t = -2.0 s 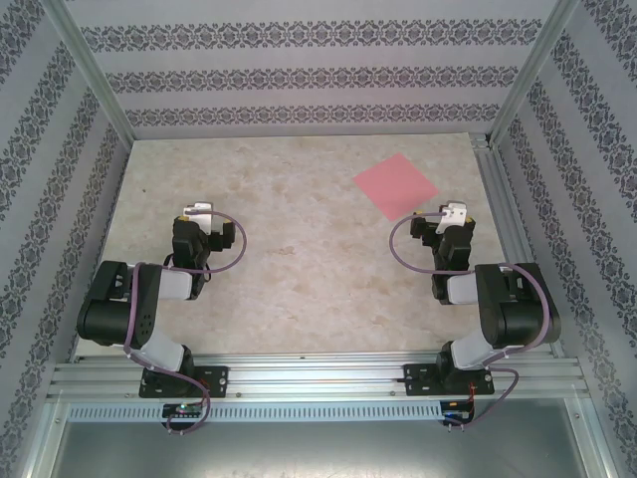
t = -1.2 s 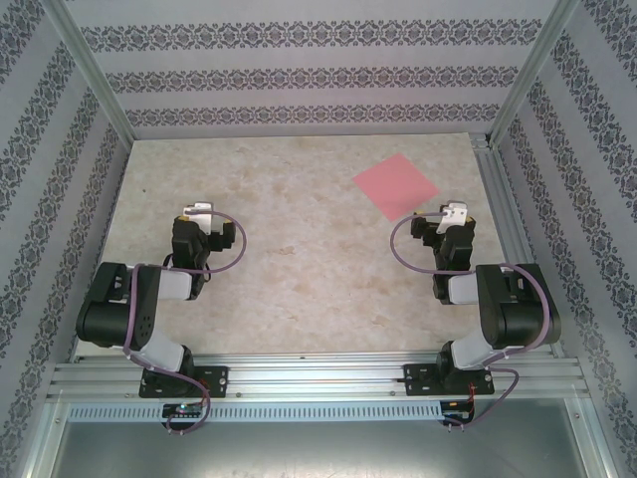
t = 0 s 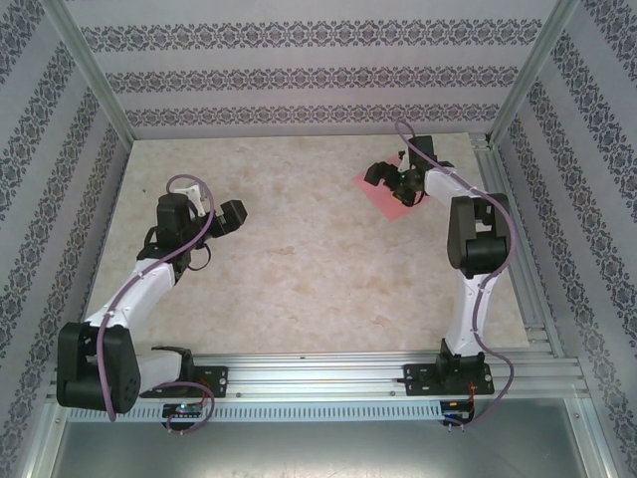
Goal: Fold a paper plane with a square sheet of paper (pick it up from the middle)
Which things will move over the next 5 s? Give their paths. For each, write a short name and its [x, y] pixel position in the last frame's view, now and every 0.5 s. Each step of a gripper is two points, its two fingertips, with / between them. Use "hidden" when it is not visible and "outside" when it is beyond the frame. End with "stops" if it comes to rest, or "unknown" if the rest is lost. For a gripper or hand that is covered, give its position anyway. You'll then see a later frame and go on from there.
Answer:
pink square paper sheet: [395, 186] [396, 197] [374, 221] [358, 242] [359, 242] [358, 242] [353, 250] stops
robot's left gripper: [216, 218]/[242, 208] [215, 220]/[241, 210] [215, 220]/[241, 210] [216, 220]/[242, 210] [221, 224]/[245, 214] [223, 229]/[247, 219] [224, 228]/[248, 219] [224, 230]/[248, 220] [226, 234]/[250, 223] stops
robot's right gripper: [367, 181]/[390, 196] [365, 199]/[389, 215] [337, 233]/[363, 245] [319, 263]/[349, 270] [342, 224]/[373, 229] [326, 263]/[357, 267] [306, 266]/[338, 270] [325, 240]/[356, 231] [332, 243]/[362, 235] [333, 252]/[360, 244] [336, 251]/[357, 245]

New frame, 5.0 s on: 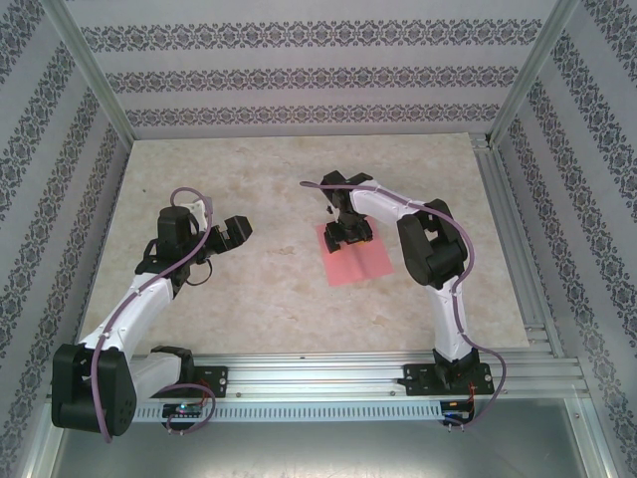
pink square paper sheet: [354, 250] [352, 245] [327, 239] [337, 249] [346, 256] [349, 258] stops
robot's left gripper: [226, 236]/[250, 225] [226, 236]/[250, 225] [227, 232]/[250, 222] [243, 233]/[266, 224] [273, 232]/[295, 226] [296, 231]/[313, 228] [318, 237]/[328, 235] [327, 241]/[334, 239] [331, 240]/[336, 239] stops
robot's right gripper: [336, 251]/[357, 245] [337, 240]/[351, 238] [320, 234]/[332, 235] [338, 251]/[352, 256] [348, 252]/[367, 258] [357, 253]/[377, 258] [359, 254]/[379, 260] [357, 255]/[377, 261] stops

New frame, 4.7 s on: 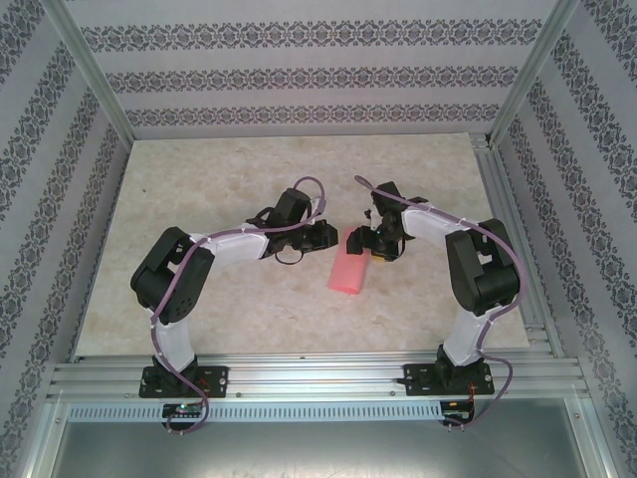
robot's left gripper: [335, 242]/[339, 241] [335, 242]/[338, 241] [336, 242]/[339, 242] [336, 244]/[339, 243] [336, 249]/[339, 248] [344, 256]/[346, 255] stops
robot's right gripper: [351, 253]/[372, 258] [352, 255]/[373, 260] [352, 254]/[374, 260] [352, 254]/[374, 260] [353, 254]/[374, 260] [353, 254]/[374, 260] [353, 254]/[375, 260] [352, 254]/[374, 260] [357, 245]/[380, 252] [373, 236]/[391, 245] [362, 237]/[366, 241]

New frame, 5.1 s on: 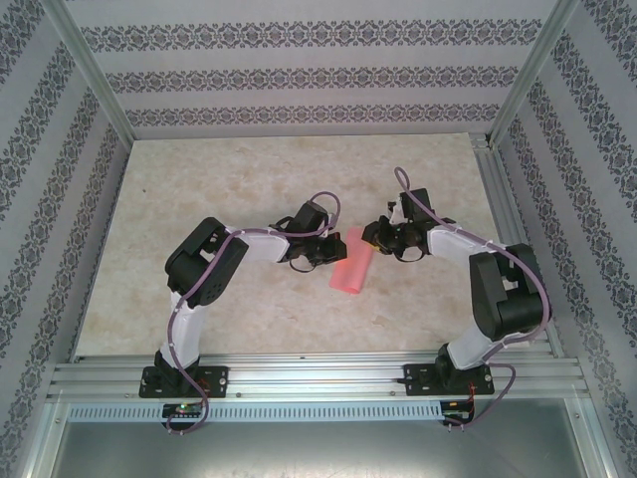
robot's right gripper: [361, 239]/[365, 242] [360, 244]/[365, 248] [363, 252]/[368, 256] [364, 253]/[371, 258] [362, 262]/[367, 265] [357, 264]/[362, 268] [355, 265]/[361, 269] [367, 256]/[380, 265] [365, 257]/[374, 263] stops

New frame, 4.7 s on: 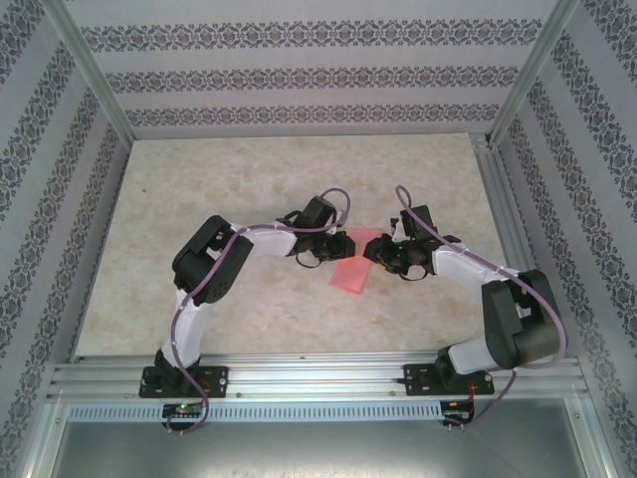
robot's right gripper: [364, 256]/[372, 261] [361, 259]/[369, 264] [360, 259]/[368, 264] [358, 262]/[363, 265] [356, 275]/[359, 278] [355, 269]/[360, 272] [353, 283]/[357, 286] [353, 282]/[357, 285] [355, 288]/[360, 292] [363, 273]/[367, 276] [366, 255]/[371, 258]

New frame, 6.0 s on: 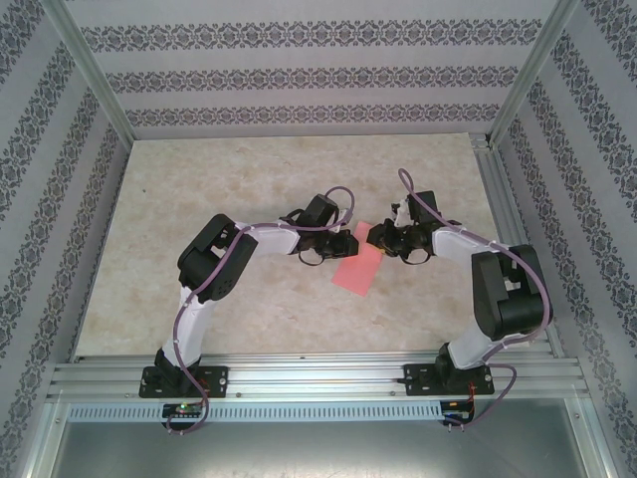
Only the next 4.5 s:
robot's right gripper: [366, 242]/[370, 245] [367, 252]/[372, 256] [371, 238]/[375, 242] [373, 244]/[377, 248] [375, 235]/[380, 238] [377, 232]/[383, 237] [379, 231]/[385, 235] [381, 227]/[387, 232] [380, 234]/[386, 239] [378, 235]/[383, 239]

